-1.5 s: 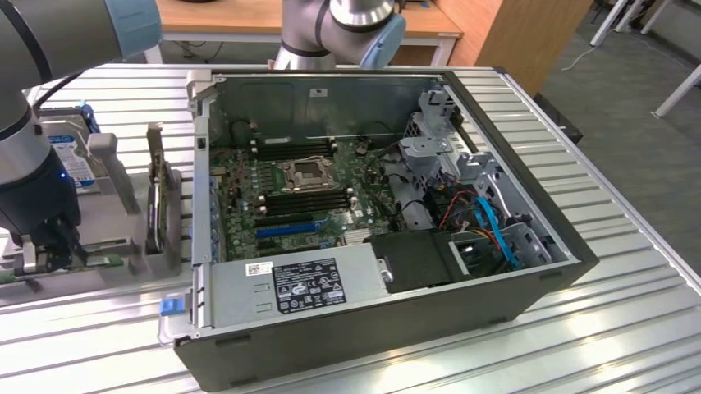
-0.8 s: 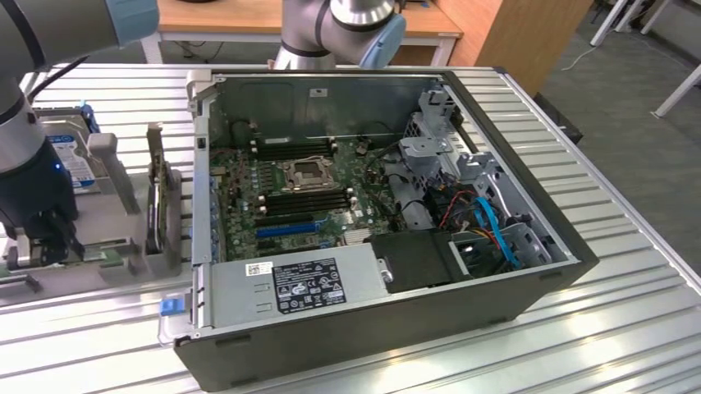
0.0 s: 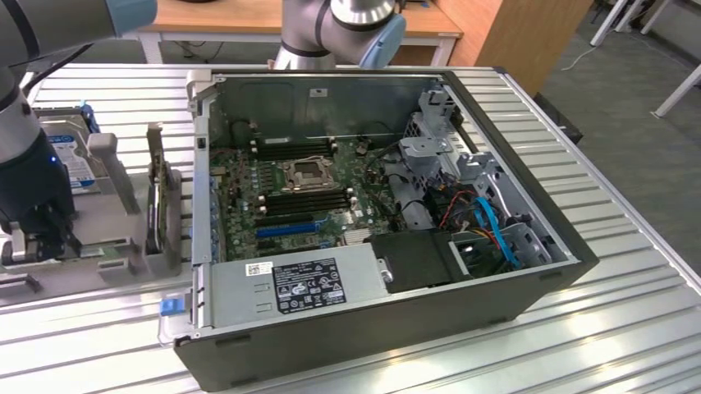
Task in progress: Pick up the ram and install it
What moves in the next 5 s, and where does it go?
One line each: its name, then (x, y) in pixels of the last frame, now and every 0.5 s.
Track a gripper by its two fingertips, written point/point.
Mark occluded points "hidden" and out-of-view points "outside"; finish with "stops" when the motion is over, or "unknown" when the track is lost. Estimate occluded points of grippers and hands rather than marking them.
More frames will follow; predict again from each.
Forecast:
green RAM stick: (51, 259) (50, 257) (49, 254) (47, 250) (44, 245) (40, 239) (37, 231) (33, 221) (29, 211) (25, 201) (21, 191)
gripper: (71, 253)/(71, 254) (71, 253)/(71, 254) (69, 250)/(68, 251) (66, 246)/(66, 247) (62, 241)/(62, 242) (58, 234)/(58, 235) (52, 226)/(52, 227) (47, 217)/(46, 218) (39, 207)/(39, 208) (31, 195)/(31, 196) (23, 184)/(22, 185)

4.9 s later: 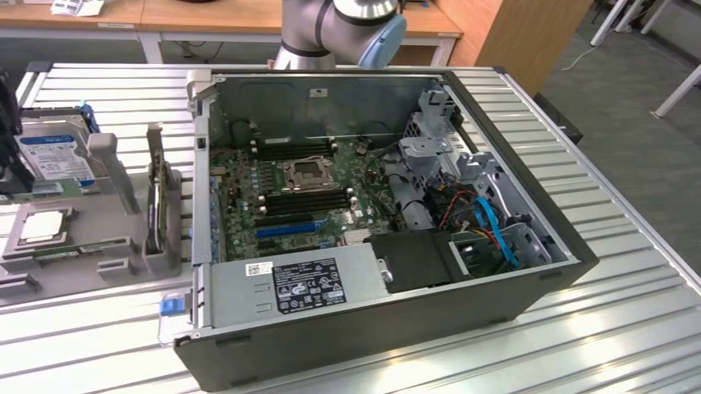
green RAM stick: (22, 193) (19, 185) (17, 178) (14, 170) (13, 167) (13, 165) (13, 165) (15, 165) (19, 164) (25, 164) (33, 164)
gripper: (25, 186)/(24, 187) (17, 176)/(17, 177) (11, 166)/(10, 167) (6, 161)/(6, 162) (6, 160)/(6, 161) (5, 158)/(5, 159) (5, 158)/(4, 159) (7, 158)/(7, 159) (17, 158)/(16, 159) (30, 157)/(29, 158) (44, 156)/(44, 157)

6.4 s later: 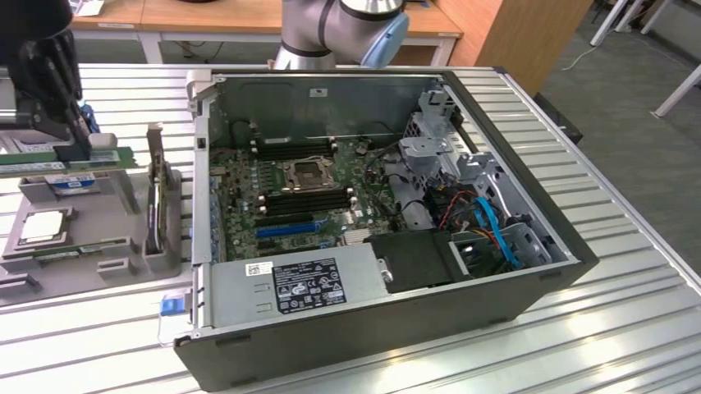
green RAM stick: (55, 163) (67, 162) (82, 161) (97, 160) (115, 158) (135, 157) (155, 156) (176, 155) (195, 153) (214, 152) (233, 151)
gripper: (83, 154)/(83, 155) (97, 153)/(97, 154) (112, 153)/(112, 154) (130, 152)/(130, 153) (148, 151)/(148, 152) (166, 150)/(166, 151) (185, 149)/(185, 150) (205, 148)/(205, 148) (224, 147)/(224, 147) (241, 146)/(241, 146) (259, 145)/(259, 145)

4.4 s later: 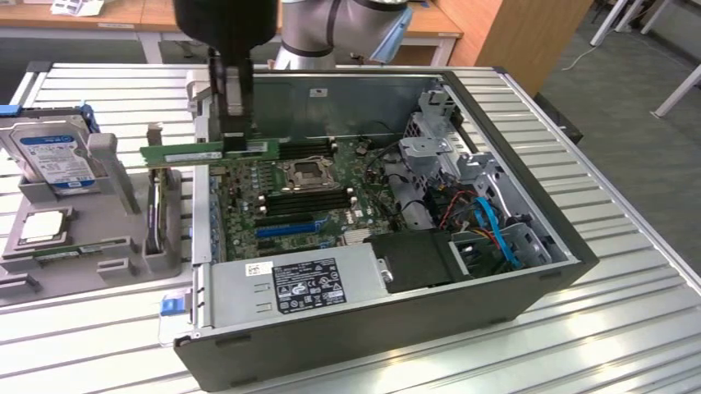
green RAM stick: (210, 152) (229, 151) (247, 151) (264, 150) (280, 150) (296, 149) (308, 148) (310, 148) (309, 145) (308, 141) (307, 135)
gripper: (238, 146)/(238, 147) (255, 145)/(255, 146) (273, 144)/(273, 145) (289, 143)/(289, 144) (304, 142)/(304, 143) (319, 141)/(319, 142) (329, 141)/(330, 142) (331, 141)/(332, 141) (331, 139)/(331, 139) (329, 134)/(329, 135) (327, 128)/(327, 129)

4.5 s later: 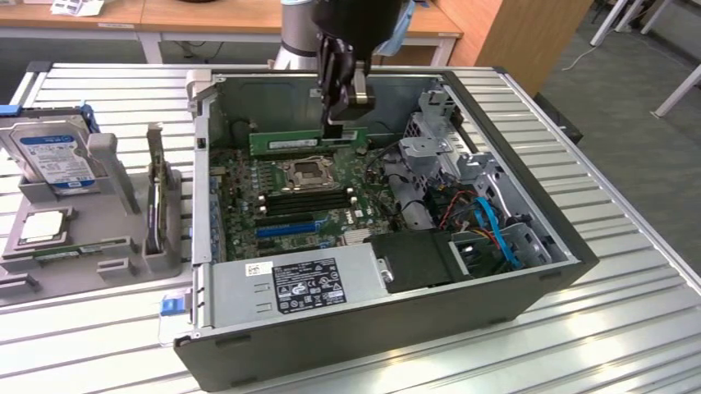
green RAM stick: (308, 141) (307, 135) (306, 129) (305, 128) (304, 126) (303, 126) (302, 132) (302, 137) (303, 142) (306, 143) (309, 145)
gripper: (329, 134)/(329, 135) (327, 128)/(327, 129) (325, 123)/(325, 123) (324, 119)/(324, 119) (323, 118)/(324, 118) (323, 119)/(323, 120) (322, 126)/(322, 127) (321, 132)/(322, 132) (321, 137)/(321, 138) stops

